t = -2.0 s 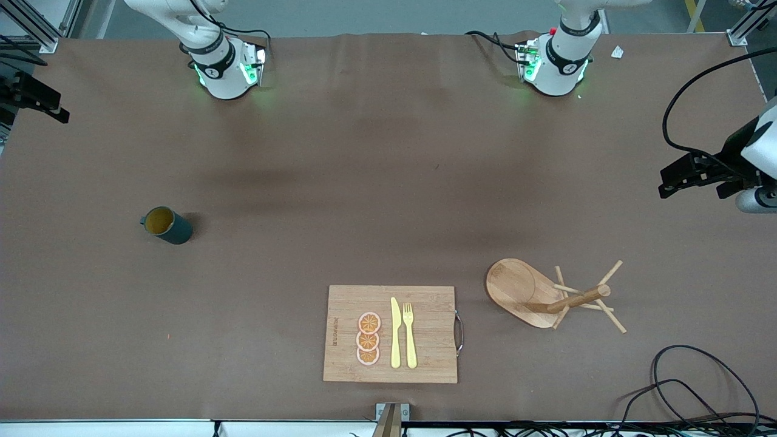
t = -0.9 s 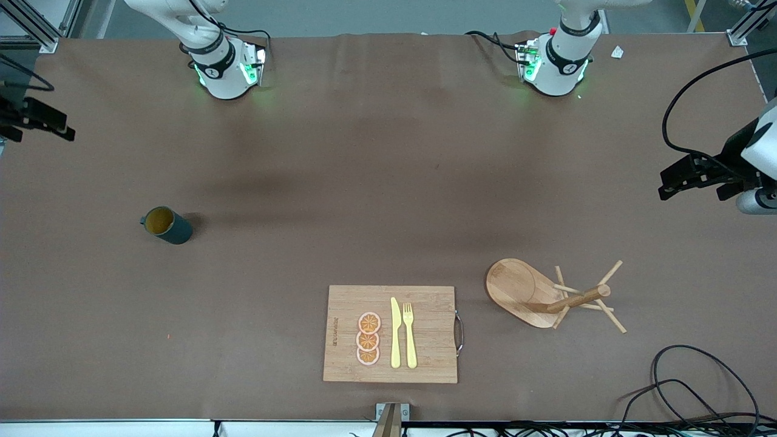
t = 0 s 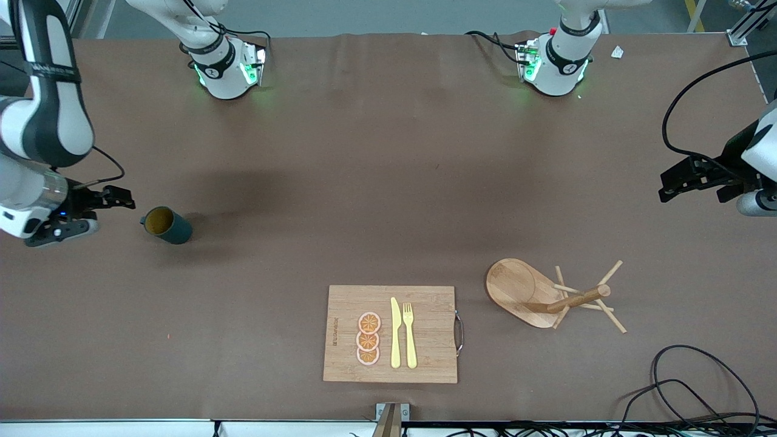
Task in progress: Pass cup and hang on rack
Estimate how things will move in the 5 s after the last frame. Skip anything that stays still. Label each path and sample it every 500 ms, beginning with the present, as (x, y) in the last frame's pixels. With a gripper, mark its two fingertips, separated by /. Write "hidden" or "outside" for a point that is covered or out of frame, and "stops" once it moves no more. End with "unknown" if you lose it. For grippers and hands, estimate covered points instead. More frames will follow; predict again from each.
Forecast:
dark teal mug: (168, 225) (168, 225) (170, 225) (229, 215) (288, 206) (347, 197) (366, 204) (385, 211) stops
robot's left gripper: (664, 198)/(718, 198) (664, 198)/(718, 198) (664, 198)/(718, 198) (664, 198)/(718, 198) (665, 198)/(719, 198) (665, 198)/(719, 198) (665, 198)/(719, 198) (665, 198)/(719, 198) (664, 198)/(718, 198) (642, 196)/(696, 198) (521, 185)/(566, 172)
robot's right gripper: (94, 215)/(130, 205) (135, 231)/(163, 215) (155, 230)/(164, 224) (182, 228)/(183, 227) (269, 211)/(270, 211) (332, 195)/(333, 195) (362, 202)/(364, 203) (371, 207)/(373, 208) (366, 205)/(383, 209) (333, 188)/(368, 194) (229, 202)/(269, 205)

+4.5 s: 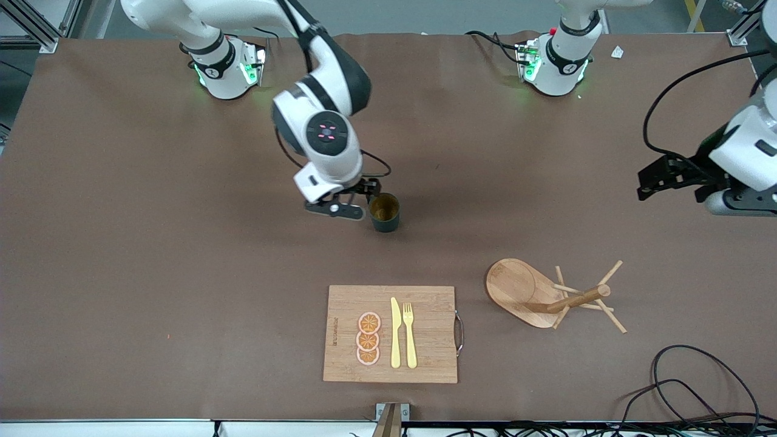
robot's left gripper: (642, 196)/(695, 198) (520, 185)/(565, 172) (427, 192)/(465, 173) (376, 196)/(409, 178) (357, 202)/(385, 185) (358, 212)/(384, 196) (359, 211)/(382, 198) (368, 209)/(375, 205) (365, 209)/(371, 206) (351, 202)/(357, 198) (358, 198)/(364, 192)
robot's right gripper: (333, 188)/(367, 194) (229, 202)/(268, 205) (107, 211)/(147, 208) (42, 200)/(86, 198) (22, 194)/(69, 191) (38, 187)/(84, 189) (34, 168)/(81, 172) (35, 155)/(82, 159) (31, 138)/(79, 141) (30, 127)/(80, 131) (25, 133)/(75, 137)

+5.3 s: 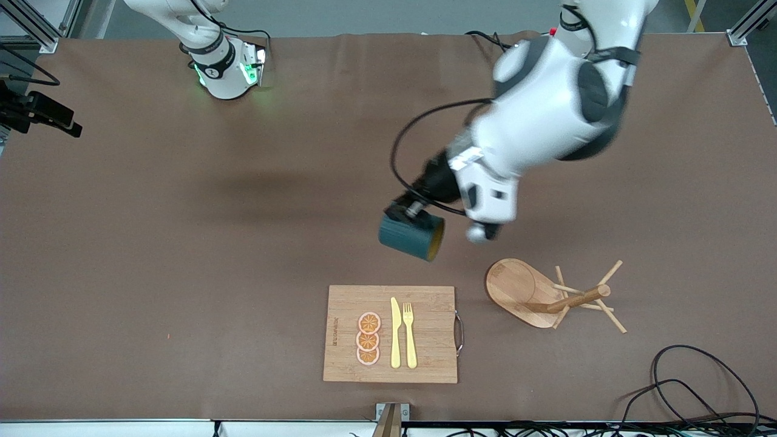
dark teal mug: (410, 234) (467, 245) (516, 256) (541, 266) (553, 269) (552, 289) stops
robot's left gripper: (388, 214)/(393, 207) (501, 237)/(502, 230) (517, 239)/(518, 233) (548, 251)/(547, 245) (562, 256)/(561, 250) (572, 263)/(570, 254) (599, 275)/(595, 247) (636, 238)/(649, 216) (651, 195)/(694, 190) (653, 175)/(703, 176) (642, 177)/(693, 179)

